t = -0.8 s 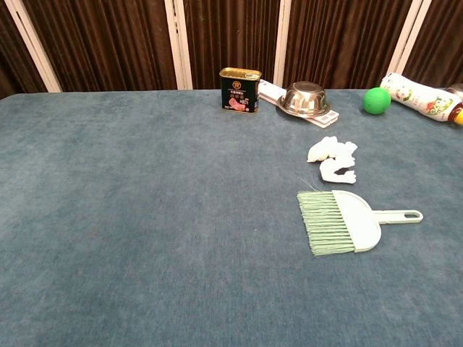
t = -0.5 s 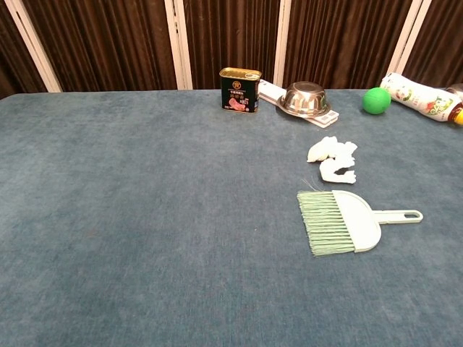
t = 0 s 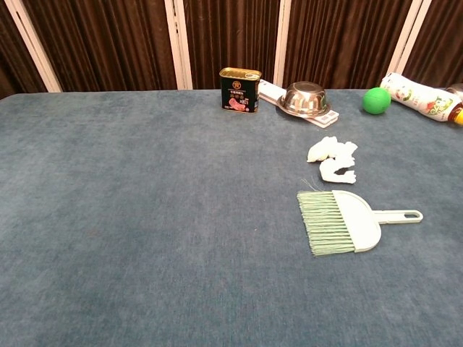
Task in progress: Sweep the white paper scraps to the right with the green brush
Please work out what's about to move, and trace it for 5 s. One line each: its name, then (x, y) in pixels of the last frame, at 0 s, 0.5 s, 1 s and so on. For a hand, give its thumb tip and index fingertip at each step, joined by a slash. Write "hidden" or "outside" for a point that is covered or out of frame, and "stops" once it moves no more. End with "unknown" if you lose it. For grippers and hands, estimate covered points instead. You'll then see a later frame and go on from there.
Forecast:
green hand brush: (351, 221) (351, 221) (351, 221) (351, 221) (353, 223) (346, 196) (336, 172) (325, 159) (360, 140) (431, 96) (399, 108)
crumpled white paper scrap: (327, 145) (327, 145) (327, 145) (327, 145) (327, 145) (327, 145) (327, 145) hidden hidden (385, 134) (395, 133)
small white paper ball: (318, 153) (318, 153) (318, 153) (318, 153) (318, 153) hidden hidden hidden hidden (367, 150) (367, 150)
crumpled white paper scrap: (344, 152) (344, 152) (344, 152) (344, 152) (344, 152) hidden hidden (344, 152) hidden (398, 150) (399, 151)
long twisted white paper scrap: (336, 171) (336, 171) (336, 171) (336, 171) (336, 171) hidden hidden (337, 171) (352, 166) (414, 148) (433, 159)
right robot hand: outside (425, 217)/(399, 179) (399, 219)/(383, 192) (381, 223)/(373, 202) (383, 229)/(379, 213) (380, 195)/(377, 178) (371, 165)/(369, 148) (356, 148)/(353, 134) (388, 127)/(386, 114) (458, 78)/(456, 62) (434, 89)/(428, 74)

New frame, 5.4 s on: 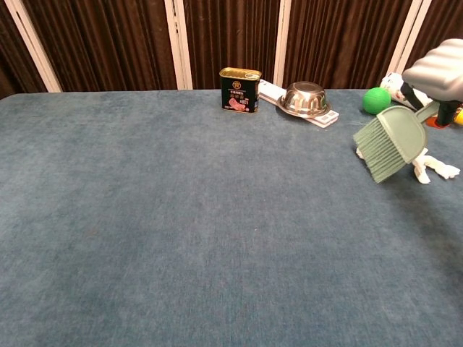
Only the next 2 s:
green hand brush: (396, 140) (440, 124) (462, 92) (398, 131) (343, 169)
small white paper ball: (367, 150) (403, 143) (410, 144) (410, 144) hidden
long twisted white paper scrap: (433, 166) (442, 164) (459, 153) (459, 153) hidden
right robot hand: (426, 121)/(420, 109) (462, 112)/(462, 98) outside (401, 142)/(396, 124) (381, 162)/(367, 139)

